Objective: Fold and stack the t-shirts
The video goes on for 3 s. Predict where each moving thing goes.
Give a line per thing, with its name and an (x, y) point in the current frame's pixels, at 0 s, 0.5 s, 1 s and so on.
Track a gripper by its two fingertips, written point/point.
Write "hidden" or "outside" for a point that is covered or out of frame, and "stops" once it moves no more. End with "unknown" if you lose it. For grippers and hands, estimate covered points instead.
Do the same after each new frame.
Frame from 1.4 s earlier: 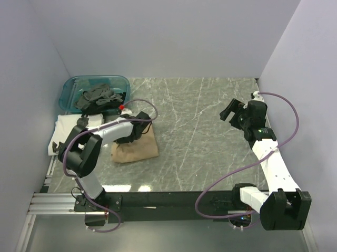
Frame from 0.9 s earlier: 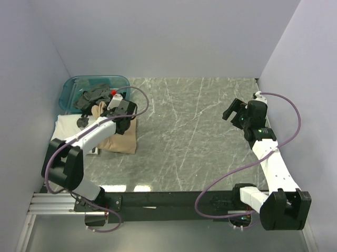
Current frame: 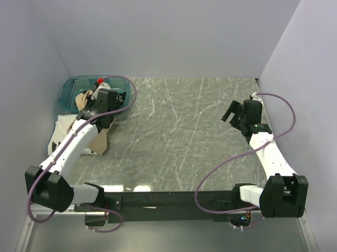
tan folded t-shirt: (93, 127) (85, 127) (80, 128) (77, 130) (75, 132) stops
robot's left gripper: (83, 113)/(83, 113) (73, 114)/(73, 114) (61, 117)/(61, 117) (56, 121)/(57, 121) (40, 122)/(57, 117) (48, 108)/(67, 95) (105, 110)/(122, 103)
robot's right gripper: (224, 116)/(239, 124) (225, 117)/(240, 125) (225, 117)/(240, 125) (225, 117)/(240, 125) (225, 117)/(240, 125) (225, 117)/(240, 125) (229, 109)/(244, 116)

